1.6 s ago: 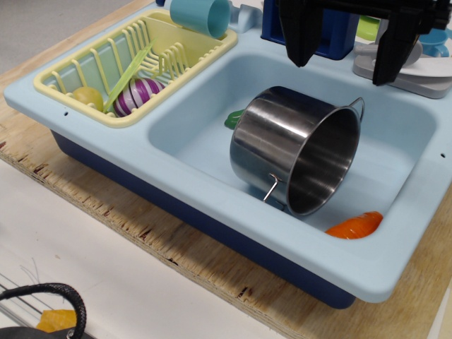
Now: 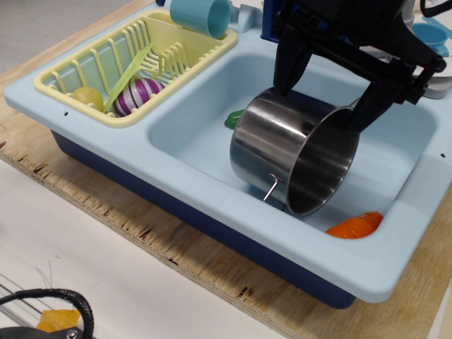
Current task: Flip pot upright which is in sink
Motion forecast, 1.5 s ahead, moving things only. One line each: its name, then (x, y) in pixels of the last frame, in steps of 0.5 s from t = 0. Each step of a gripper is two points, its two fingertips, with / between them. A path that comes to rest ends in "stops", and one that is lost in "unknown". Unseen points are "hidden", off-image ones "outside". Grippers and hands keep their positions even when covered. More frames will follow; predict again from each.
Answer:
stainless steel pot: (295, 150) (298, 145) (315, 136) (345, 123)
black robot gripper: (282, 95)/(351, 131) (267, 110)/(328, 149) (268, 109)/(314, 144) (288, 89)/(314, 114)

